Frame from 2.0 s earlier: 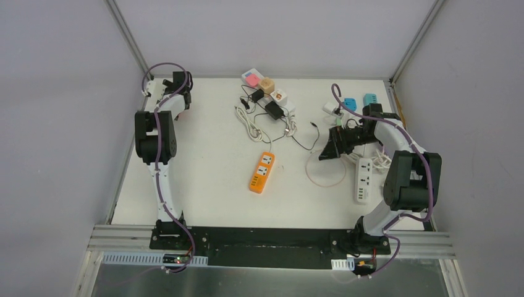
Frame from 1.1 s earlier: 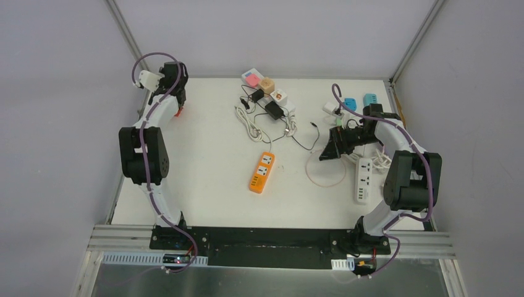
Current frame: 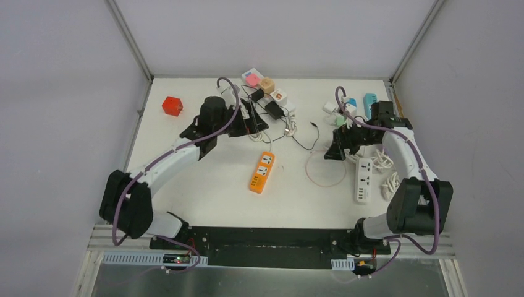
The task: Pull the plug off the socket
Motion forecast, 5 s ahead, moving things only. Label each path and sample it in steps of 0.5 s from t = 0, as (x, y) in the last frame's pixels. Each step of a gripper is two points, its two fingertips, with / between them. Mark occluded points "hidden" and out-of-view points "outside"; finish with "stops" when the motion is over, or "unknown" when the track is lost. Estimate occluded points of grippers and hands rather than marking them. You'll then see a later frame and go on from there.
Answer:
orange power strip: (262, 172) (262, 172) (262, 172) (262, 172) (262, 172) (262, 172) (262, 172) (262, 172) (261, 173) (259, 163) (254, 155)
robot's left gripper: (253, 124)/(268, 125) (241, 139)/(261, 146) (240, 147)/(259, 153) (248, 152)/(267, 161) (256, 154)/(275, 164) (258, 155)/(276, 165) (259, 159)/(275, 168) (263, 162)/(274, 169) (265, 163)/(272, 168) (264, 150)/(271, 156) (258, 139)/(266, 145)
robot's right gripper: (325, 156)/(335, 148) (325, 160)/(336, 149) (323, 168)/(333, 153) (322, 172)/(332, 155) (321, 175)/(329, 157) stops

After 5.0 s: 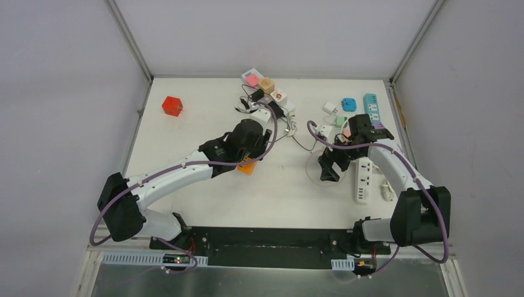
orange power strip: (254, 154) (247, 149) (240, 144) (229, 135) (214, 119) (184, 113) (163, 117) (196, 109) (218, 104) (255, 125) (304, 154)
robot's left gripper: (257, 138)/(266, 143) (250, 130)/(259, 135) (242, 126)/(251, 131) (229, 121)/(239, 124) (212, 105)/(222, 107) (180, 100)/(190, 98) (159, 105)/(168, 102) (192, 95)/(199, 93) (220, 92)/(227, 92) (260, 119)/(266, 120) (314, 150)/(320, 154)
robot's right gripper: (321, 178)/(329, 161) (321, 179)/(329, 161) (321, 179)/(329, 162) (321, 179)/(329, 162) (321, 180)/(329, 162) (319, 181)/(326, 164) (318, 185)/(324, 167) (318, 183)/(324, 165) (324, 176)/(332, 160) (332, 157)/(346, 147) (355, 116)/(374, 117)

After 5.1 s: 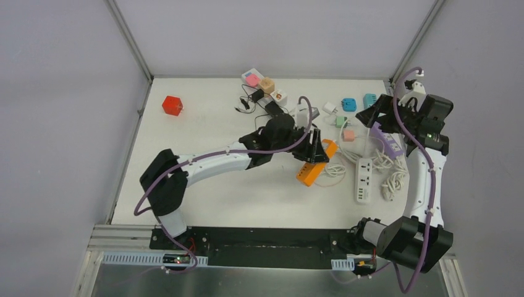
orange power strip: (317, 162) (339, 164) (344, 163) (346, 162) (349, 166) stops
robot's left gripper: (325, 154)/(330, 158) (352, 156)/(357, 161) (350, 155)/(356, 159) (351, 156)/(358, 159) (349, 157)/(360, 162) (343, 153)/(356, 160) (320, 140)/(336, 152) (284, 123)/(303, 135) (252, 116)/(272, 125) (216, 129)/(238, 140) (206, 131)/(228, 141)
robot's right gripper: (357, 114)/(376, 118) (359, 116)/(377, 123) (362, 116)/(380, 123) (377, 122)/(392, 132) (372, 123)/(386, 130) (372, 122)/(385, 130) (370, 122)/(383, 128) (368, 122)/(380, 128) (358, 124)/(371, 128) (311, 116)/(326, 109) (279, 105)/(295, 95)

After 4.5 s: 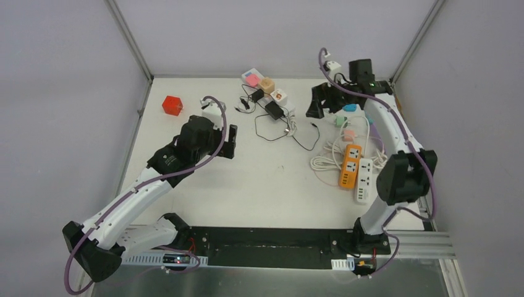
white power strip with coloured sockets: (269, 93) (269, 93) (269, 93) (269, 93) (269, 93) (269, 93) (268, 93) (265, 96) (257, 109) (242, 142) (241, 167)
pink plug: (253, 80) (253, 80) (253, 80) (253, 80) (253, 80) (253, 80) (252, 80) (249, 83) (239, 99) (224, 138) (224, 167)
tan cube plug: (267, 84) (267, 84) (267, 84) (267, 84) (267, 84) (267, 84) (266, 85) (263, 87) (255, 100) (243, 135) (245, 160)
white cube plug: (279, 96) (279, 96) (279, 96) (279, 96) (279, 96) (279, 96) (278, 96) (276, 97) (270, 108) (261, 138) (266, 159)
small black adapter: (257, 95) (257, 95) (257, 95) (257, 95) (257, 95) (257, 95) (257, 96) (255, 99) (249, 114) (242, 151) (248, 176)
large black adapter: (274, 110) (274, 110) (274, 110) (274, 110) (274, 110) (274, 110) (274, 111) (273, 113) (270, 126) (269, 155) (277, 174)
robot's left gripper: (214, 130)/(236, 141) (206, 131)/(228, 141) (201, 129)/(223, 139) (200, 129)/(223, 138) (200, 129)/(222, 138) (200, 129)/(222, 138) (200, 129)/(223, 138) (201, 129)/(223, 139) (199, 128)/(222, 138) (196, 127)/(219, 136) (204, 142)/(224, 145)
robot's right gripper: (307, 115)/(323, 107) (278, 104)/(294, 95) (272, 95)/(289, 89) (271, 96)/(287, 91) (269, 100)/(285, 94) (269, 101)/(283, 94) (271, 100)/(282, 95) (271, 100)/(281, 95) (265, 112)/(274, 105) (256, 152)/(259, 142) (266, 168)/(266, 157)

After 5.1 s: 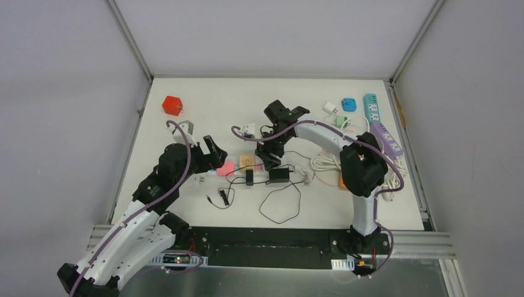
white power strip with coloured sockets: (242, 167) (245, 167) (247, 167) (248, 167) (248, 167) (248, 167) (248, 167) (248, 167) (248, 167) (251, 168) (256, 169)
pink plug: (225, 168) (228, 168) (231, 168) (231, 168) (232, 167) (232, 166) (232, 166) (232, 165) (233, 163) (235, 164) (239, 166)
tan cube plug: (246, 162) (250, 161) (252, 161) (252, 161) (253, 161) (254, 161) (254, 161) (254, 161) (254, 161) (256, 161) (261, 161)
white cube plug: (268, 160) (271, 160) (274, 159) (274, 159) (274, 159) (274, 159) (274, 159) (274, 159) (275, 159) (277, 158) (283, 158)
small black adapter: (250, 177) (252, 177) (255, 176) (255, 176) (255, 176) (255, 176) (255, 176) (255, 176) (256, 176) (259, 176) (265, 176)
large black adapter: (279, 175) (281, 175) (284, 174) (285, 174) (285, 174) (286, 174) (286, 174) (286, 174) (286, 174) (290, 173) (295, 171)
robot's left gripper: (208, 151)/(227, 151) (213, 159)/(230, 156) (218, 168)/(231, 161) (224, 172)/(233, 162) (228, 168)/(234, 159) (229, 166)/(234, 159) (231, 166)/(234, 162) (229, 162)/(235, 154) (228, 154)/(239, 149) (222, 147)/(236, 150) (224, 149)/(237, 165)
robot's right gripper: (267, 168)/(267, 157) (269, 168)/(269, 157) (272, 167)/(272, 156) (272, 167)/(272, 156) (273, 167)/(273, 156) (273, 167)/(273, 156) (273, 167)/(273, 156) (273, 167)/(273, 155) (273, 167)/(273, 156) (277, 167)/(276, 155) (285, 166)/(282, 154)

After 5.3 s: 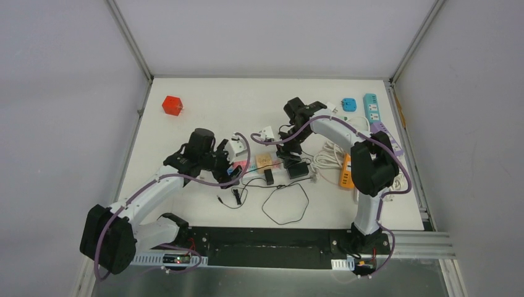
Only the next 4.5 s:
robot's left gripper: (237, 160)/(243, 177) (241, 157)/(244, 171) (247, 156)/(248, 167) (248, 163)/(248, 164) (249, 170)/(249, 171) (250, 168)/(250, 169) (250, 170)/(250, 170) (249, 169)/(249, 169) (249, 168)/(249, 169) (240, 162)/(240, 162)

